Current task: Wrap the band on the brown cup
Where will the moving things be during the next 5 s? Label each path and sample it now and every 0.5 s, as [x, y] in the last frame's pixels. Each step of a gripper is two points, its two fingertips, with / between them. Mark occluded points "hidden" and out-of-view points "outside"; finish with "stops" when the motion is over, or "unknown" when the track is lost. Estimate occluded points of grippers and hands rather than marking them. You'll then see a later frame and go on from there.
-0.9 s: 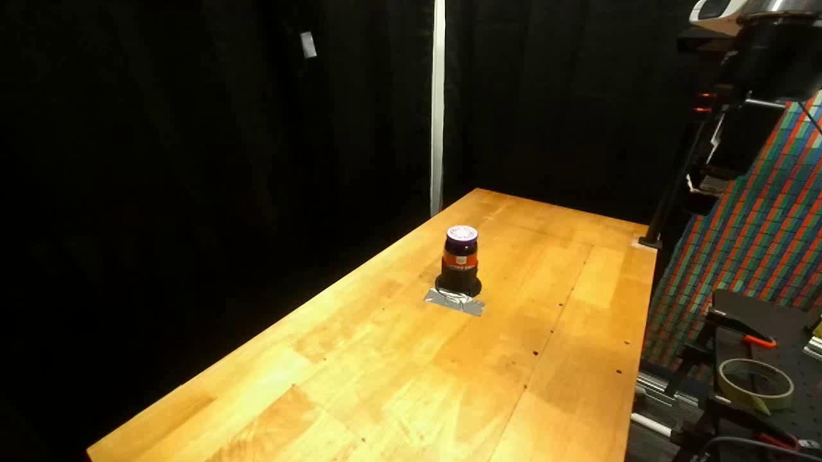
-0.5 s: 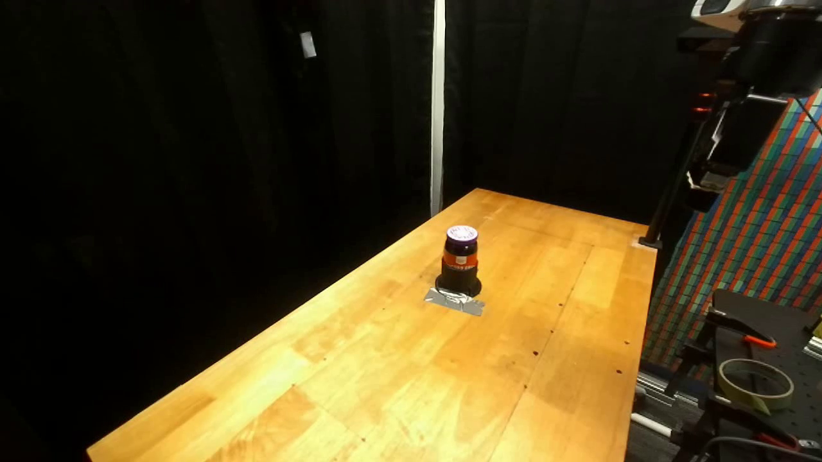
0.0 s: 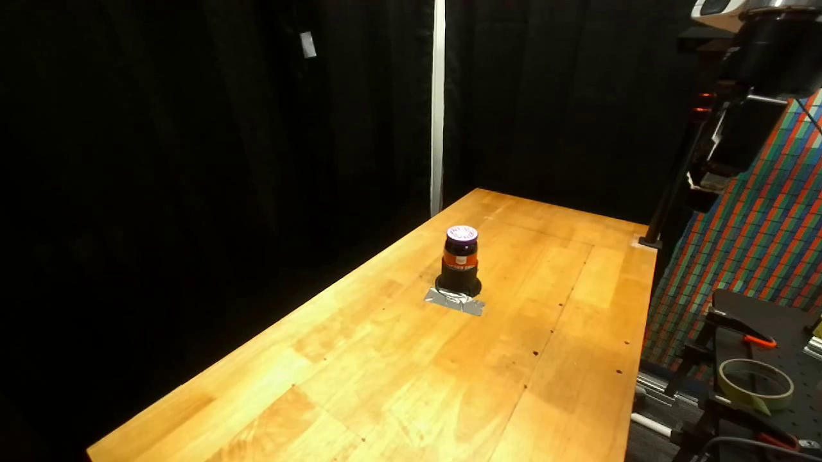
thin rubber band: [700, 185] [613, 176] [503, 180] [464, 200] [453, 214] [449, 226] [452, 232] [461, 228] [471, 236] [471, 245] [471, 246]
gripper: [689, 195]/[694, 210] [615, 176]/[604, 195] [514, 179]/[493, 196] [472, 204]/[450, 219] [461, 220]/[438, 234] [462, 230]/[439, 245] [465, 236]/[442, 251] [474, 234]/[451, 248] [489, 243]/[467, 254] [492, 253]/[470, 263] [502, 251]/[481, 264]

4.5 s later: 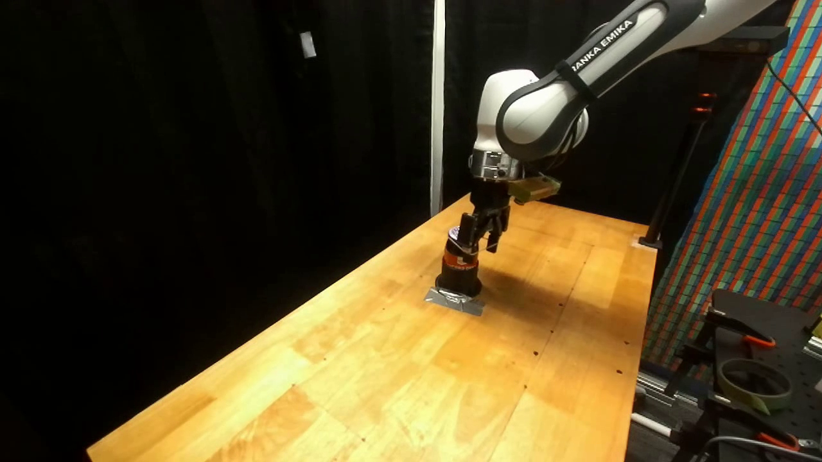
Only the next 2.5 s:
gripper: [492, 253]/[470, 263] [502, 251]/[480, 264] [503, 254]/[493, 261] [497, 253]/[495, 254] [491, 249]/[488, 250] [476, 235]/[474, 235]

